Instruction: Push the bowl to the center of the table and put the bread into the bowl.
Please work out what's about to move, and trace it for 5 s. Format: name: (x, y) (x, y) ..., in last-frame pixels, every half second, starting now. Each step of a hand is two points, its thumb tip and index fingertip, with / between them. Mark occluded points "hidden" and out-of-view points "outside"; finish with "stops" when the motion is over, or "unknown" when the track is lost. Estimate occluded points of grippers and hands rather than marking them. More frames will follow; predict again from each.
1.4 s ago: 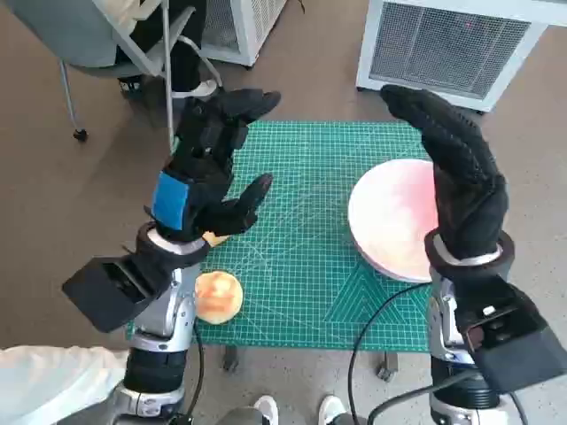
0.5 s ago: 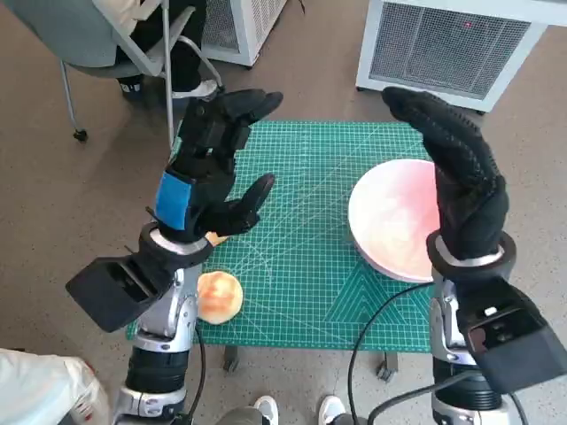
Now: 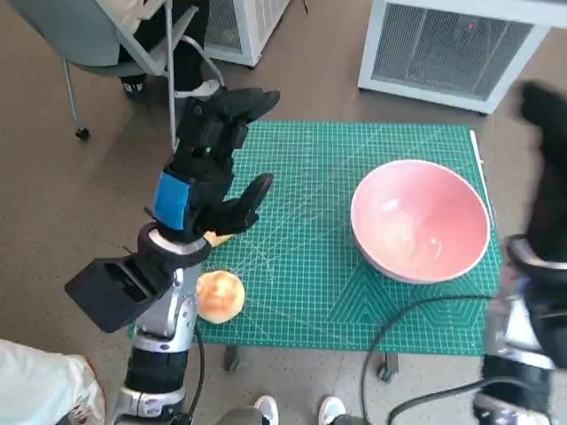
pink bowl: (417, 220) (417, 220) (417, 220) (417, 220) (410, 215) (376, 207) (351, 208) (341, 207) stops
left robot hand: (268, 177)/(276, 96) (267, 177)/(275, 95) (266, 176)/(273, 95) (262, 176)/(268, 94) (254, 177)/(259, 93) (243, 181)/(247, 97) (230, 183)/(229, 100) (212, 183)/(214, 100) (190, 196)/(182, 119) (193, 216)/(190, 146) (201, 234)/(208, 173)
right robot hand: (556, 140)/(526, 89) (560, 162)/(535, 126) (564, 185)/(544, 162) (555, 194)/(532, 181) (520, 180)/(487, 172) (480, 163)/(447, 158) (452, 150)/(419, 147) (444, 130)/(410, 128) (498, 79)/(432, 46) (474, 96)/(412, 52) (436, 125)/(387, 79)

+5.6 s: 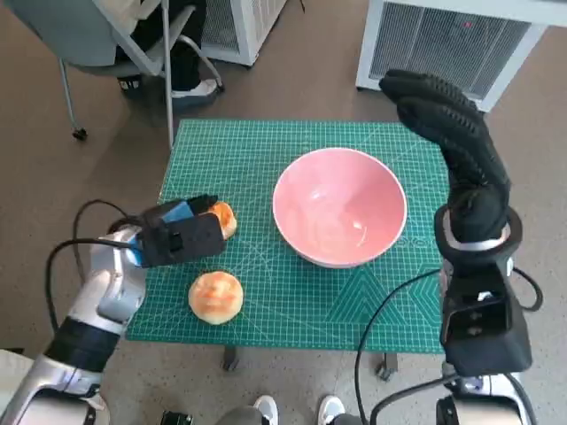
oblong bread roll: (202, 229) (199, 216) (202, 205) (209, 151) (256, 119) (311, 146) (329, 196) (336, 199) (337, 213) (337, 215) (337, 210)
left robot hand: (206, 243)/(215, 199) (208, 230)/(210, 189) (210, 223)/(217, 178) (219, 181)/(229, 116) (260, 158)/(279, 78) (307, 181)/(339, 112) (315, 212)/(359, 152) (291, 219)/(341, 144) (230, 237)/(272, 152) (180, 282)/(220, 205) (176, 307)/(217, 239)
right robot hand: (434, 128)/(384, 82) (430, 132)/(379, 87) (427, 134)/(376, 91) (426, 137)/(375, 94) (425, 138)/(374, 96) (426, 143)/(376, 101) (434, 146)/(384, 105) (441, 149)/(391, 107) (442, 151)/(391, 110) (436, 154)/(385, 113) (432, 155)/(381, 114)

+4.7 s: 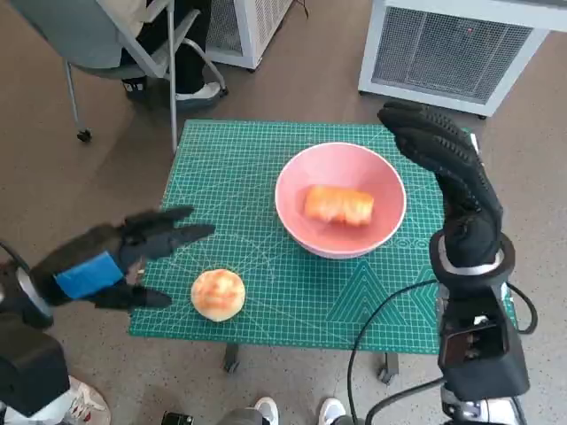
oblong bread roll: (338, 205) (337, 212) (335, 220) (334, 215) (333, 210) (334, 212) (336, 216) (337, 213) (335, 212) stops
round bread bun: (215, 297) (215, 297) (215, 297) (212, 299) (209, 301) (207, 296) (209, 243) (246, 179) (294, 163) (336, 170) (350, 174)
left robot hand: (168, 301)/(211, 229) (181, 311)/(221, 245) (193, 321)/(232, 261) (196, 320)/(231, 270) (200, 319)/(231, 280) (201, 313)/(227, 277) (203, 264)/(226, 221) (240, 207)/(262, 157) (286, 188)/(315, 137) (325, 187)/(363, 137) (342, 182)/(389, 115)
right robot hand: (432, 155)/(382, 114) (432, 155)/(381, 115) (431, 155)/(380, 115) (430, 155)/(379, 115) (429, 155)/(378, 115) (429, 154)/(378, 115) (430, 155)/(379, 115) (429, 154)/(379, 114) (432, 152)/(382, 111) (437, 151)/(388, 110) (443, 151)/(395, 108)

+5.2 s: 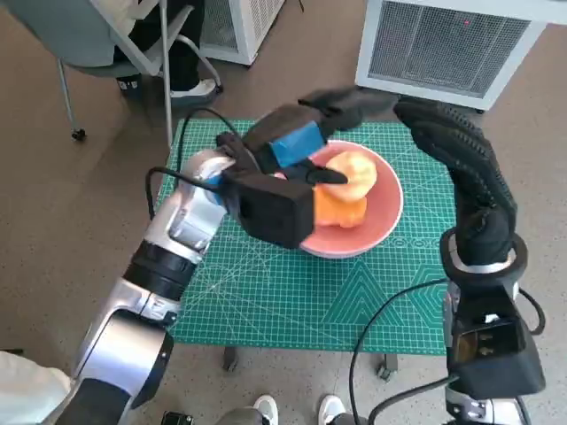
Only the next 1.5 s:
left robot hand: (344, 179)/(393, 100) (340, 148)/(356, 43) (305, 137)/(294, 41) (289, 147)/(295, 42)
right robot hand: (446, 151)/(398, 108) (463, 147)/(416, 97) (485, 131)/(437, 72) (498, 111)/(454, 47)

